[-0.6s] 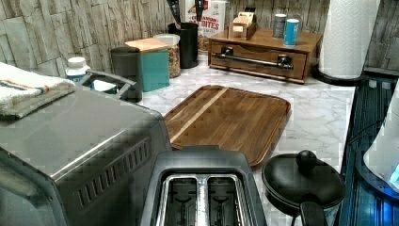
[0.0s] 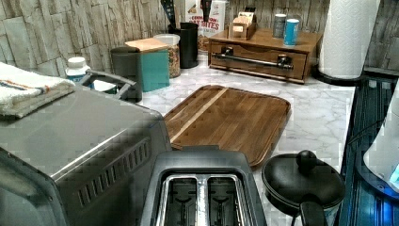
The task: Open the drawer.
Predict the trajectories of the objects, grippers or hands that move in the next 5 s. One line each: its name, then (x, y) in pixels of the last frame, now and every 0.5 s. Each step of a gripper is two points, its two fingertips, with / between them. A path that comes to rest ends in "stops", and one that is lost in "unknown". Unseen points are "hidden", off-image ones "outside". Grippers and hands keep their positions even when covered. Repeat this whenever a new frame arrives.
black robot gripper: (174, 27)/(206, 22) (186, 34)/(212, 29) (199, 42)/(219, 37) (214, 48)/(228, 39) (223, 54)/(237, 42) (230, 54)/(242, 43) (239, 51)/(249, 40) (240, 60)/(250, 48) (239, 65)/(250, 52) (238, 70)/(249, 57) (238, 76)/(249, 63)

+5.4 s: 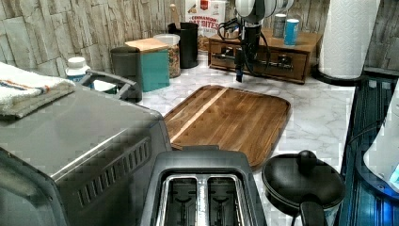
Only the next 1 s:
wooden drawer with metal handle: (257, 60) (255, 63) (250, 66)
black robot gripper: (239, 82)/(249, 68) (237, 84)/(247, 70) (229, 89)/(241, 75)

